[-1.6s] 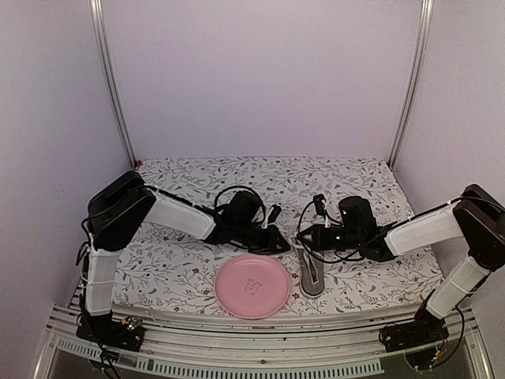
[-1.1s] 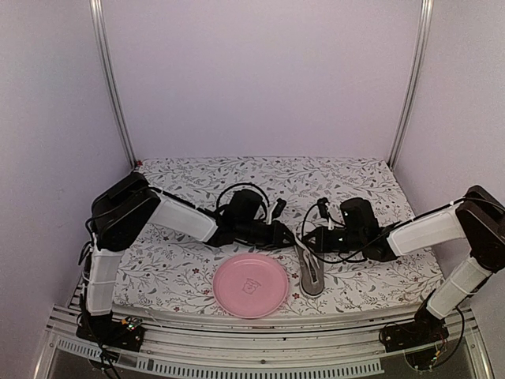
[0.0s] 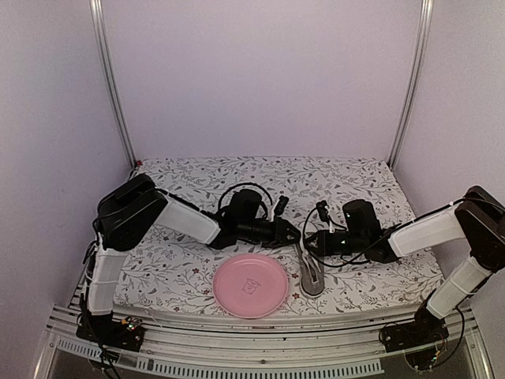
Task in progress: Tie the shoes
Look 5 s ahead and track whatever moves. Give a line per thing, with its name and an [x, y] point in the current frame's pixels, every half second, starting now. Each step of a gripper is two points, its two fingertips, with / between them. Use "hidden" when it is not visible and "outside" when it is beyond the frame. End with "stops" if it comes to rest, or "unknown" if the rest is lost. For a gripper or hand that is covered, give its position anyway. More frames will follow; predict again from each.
white shoelace: [305, 248] [304, 248] [303, 248] [297, 252] [293, 255] [294, 257] [297, 255] [297, 253] [298, 251] [302, 245] [301, 236]
robot's left gripper: [301, 240]/[304, 238] [302, 238]/[302, 238] [292, 239]/[292, 239] [275, 252]/[275, 252] [270, 256]/[270, 256] [275, 264]/[275, 264] [283, 261]/[283, 261] [284, 264]/[284, 264] [282, 264]/[282, 264] [279, 259]/[279, 259] [256, 223]/[257, 223]
robot's right gripper: [302, 244]/[302, 244] [302, 244]/[303, 243] [307, 233]/[321, 232] [304, 233]/[320, 232] [291, 223]/[305, 221] [278, 233]/[290, 232] [279, 233]/[292, 233] [283, 233]/[289, 233] [287, 231]/[288, 231] [336, 199]/[337, 199] [377, 219]/[377, 219]

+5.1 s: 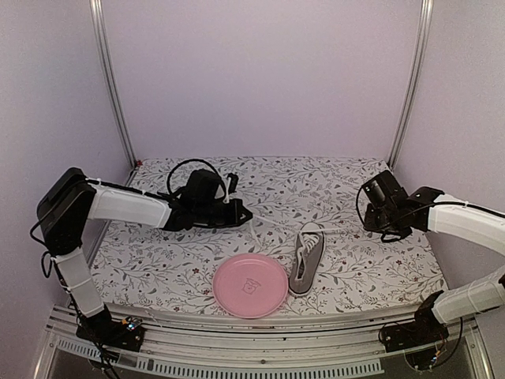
white shoelace: [301, 234] [306, 231] [304, 231] [308, 229] [309, 230] [300, 236] [299, 246] stops
robot's left gripper: [250, 216]/[250, 215] [265, 211]/[265, 211] [274, 198]/[274, 198] [278, 198]/[279, 198] [290, 205]/[290, 205] [292, 198]/[292, 198] [293, 198]/[293, 198] [294, 198]/[294, 198] [272, 207]/[284, 213] [299, 242]/[306, 248] [300, 249]/[304, 254]
robot's right gripper: [377, 220]/[378, 220] [357, 198]/[357, 199] [329, 196]/[329, 196] [350, 179]/[350, 179] [349, 179]/[350, 179] [265, 226]/[281, 216] [295, 192]/[311, 190] [293, 205]/[303, 202] [301, 203]/[301, 203] stops

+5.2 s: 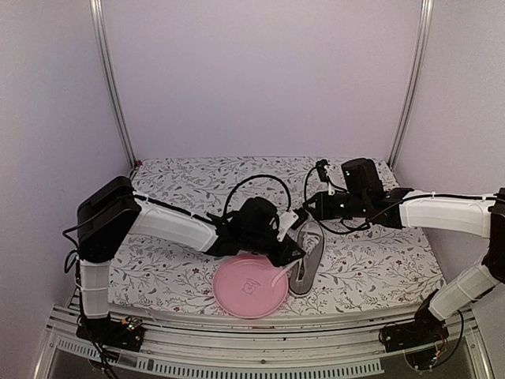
robot's left gripper: [298, 249]/[304, 255] [293, 253]/[300, 261] [287, 259]/[297, 270] [295, 260]/[303, 270] [299, 268]/[301, 271] [286, 253]/[287, 253] [258, 237]/[258, 237] [251, 241]/[251, 241] [246, 246]/[247, 246] [255, 239]/[265, 250] [280, 246]/[288, 259]
robot's right gripper: [304, 205]/[305, 205] [304, 205]/[305, 205] [304, 205]/[305, 205] [305, 206]/[305, 206] [305, 206]/[306, 206] [326, 203]/[327, 203] [341, 223]/[341, 223] [352, 252]/[353, 252] [351, 261]/[352, 261] [350, 252]/[350, 252] [350, 251]/[351, 251]

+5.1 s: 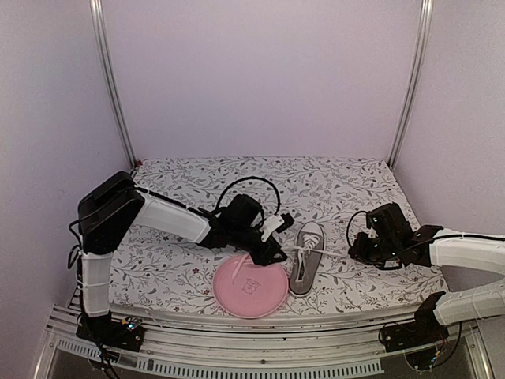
robot's left gripper: [280, 250]/[286, 259] [286, 250]/[286, 250] [295, 247]/[295, 247] [296, 248]/[296, 248] [298, 247]/[298, 247] [294, 244]/[300, 250] [275, 208]/[287, 215] [269, 224]/[282, 227] [281, 225]/[292, 225] [280, 225]/[290, 226] [281, 227]/[281, 227]
robot's right gripper: [350, 251]/[351, 251] [341, 224]/[342, 224] [291, 201]/[310, 206] [301, 235]/[312, 235] [296, 241]/[301, 241] [297, 241]/[298, 241] [300, 240]/[300, 240] stops

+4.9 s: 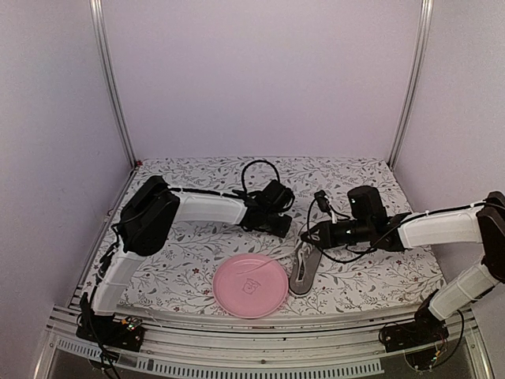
white shoelace: [294, 251] [295, 250] [299, 255] [300, 262] [300, 266] [301, 267] [301, 267] [301, 267] [301, 267] [301, 265] [302, 259]
robot's left gripper: [281, 227]/[282, 228] [273, 222]/[273, 222] [305, 278]/[305, 278] [313, 295]/[326, 301] [287, 250]/[305, 258] [296, 243]/[310, 251] [303, 241]/[309, 245] [307, 242]/[308, 242] stops
robot's right gripper: [301, 238]/[302, 238] [304, 235]/[305, 235] [302, 231]/[303, 231] [304, 232]/[304, 232] [304, 235]/[304, 235] [303, 236]/[304, 236] [304, 237]/[304, 237] [316, 248]/[325, 248] [312, 283]/[320, 283] [305, 282]/[309, 282] [312, 268]/[312, 268]

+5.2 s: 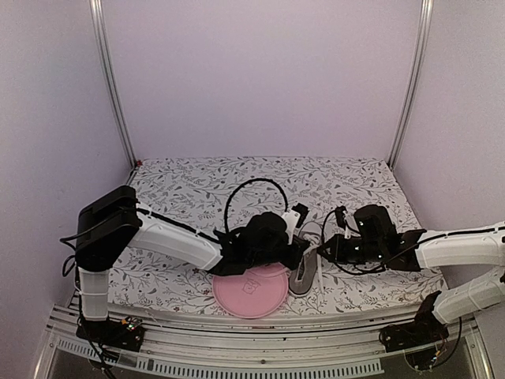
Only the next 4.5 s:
robot's left gripper: [308, 244]/[308, 244] [303, 251]/[304, 252] [289, 230]/[302, 235] [287, 247]/[295, 248] [292, 250]/[298, 251] [296, 255]/[299, 255] [298, 252]/[298, 252] [297, 240]/[297, 240] stops
robot's right gripper: [317, 251]/[318, 251] [315, 249]/[316, 249] [317, 254]/[318, 254] [317, 254]/[318, 254] [317, 255]/[318, 255] [317, 255]/[318, 255] [316, 247]/[317, 247] [309, 243]/[309, 243] [300, 247]/[301, 247] [298, 251]/[299, 251]

